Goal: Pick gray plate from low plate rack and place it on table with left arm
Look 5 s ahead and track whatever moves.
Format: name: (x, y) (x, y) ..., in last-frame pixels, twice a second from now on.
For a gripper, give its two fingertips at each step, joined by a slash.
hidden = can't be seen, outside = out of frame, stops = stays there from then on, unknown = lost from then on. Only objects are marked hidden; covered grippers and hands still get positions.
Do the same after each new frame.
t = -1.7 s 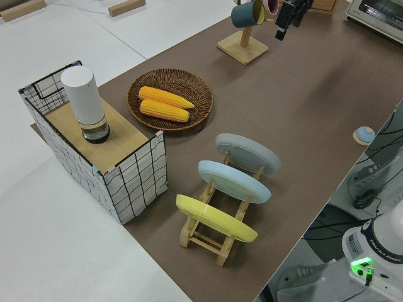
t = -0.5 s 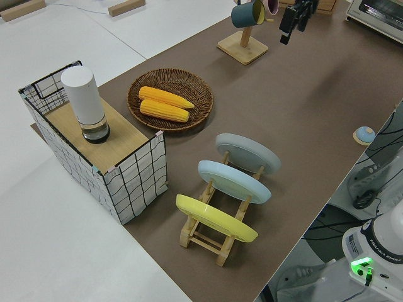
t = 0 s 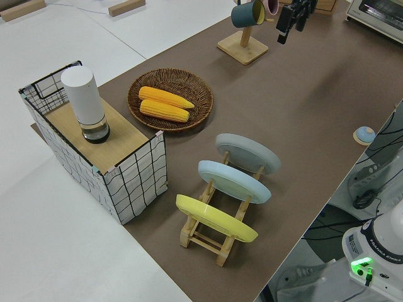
robot's left gripper: (297, 30)/(281, 42) (285, 37)/(266, 50) (274, 47)/(251, 58) (253, 71)/(226, 85) (253, 86)/(225, 101) (257, 104)/(230, 120) (256, 118)/(232, 134) (253, 130)/(231, 147) (250, 136)/(231, 151) (241, 145)/(239, 147) (242, 143)/(240, 145)

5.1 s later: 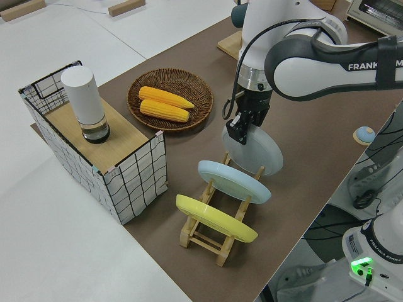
gray plate: (253, 148) (269, 127) (286, 107) (292, 101) (298, 97) (283, 119) (276, 133) (283, 128) (289, 123) (290, 127) (288, 131)
robot's left gripper: (243, 142)/(241, 143) (251, 122)/(249, 124) (273, 96)/(271, 98) (288, 87)/(286, 89) (292, 88)/(290, 91) (270, 117)/(268, 119) (264, 135)/(262, 137) (272, 126)/(270, 128) (283, 121)/(281, 123) (279, 126)/(277, 128) (285, 119)/(266, 137)

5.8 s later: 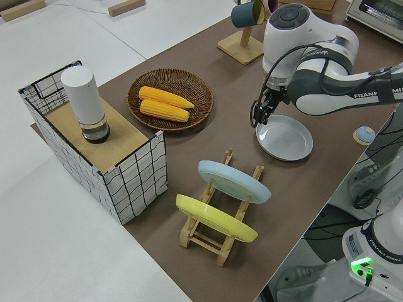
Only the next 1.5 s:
robot's left gripper: (284, 103)/(264, 122) (294, 76)/(273, 94) (307, 49)/(284, 64) (306, 50)/(283, 65)

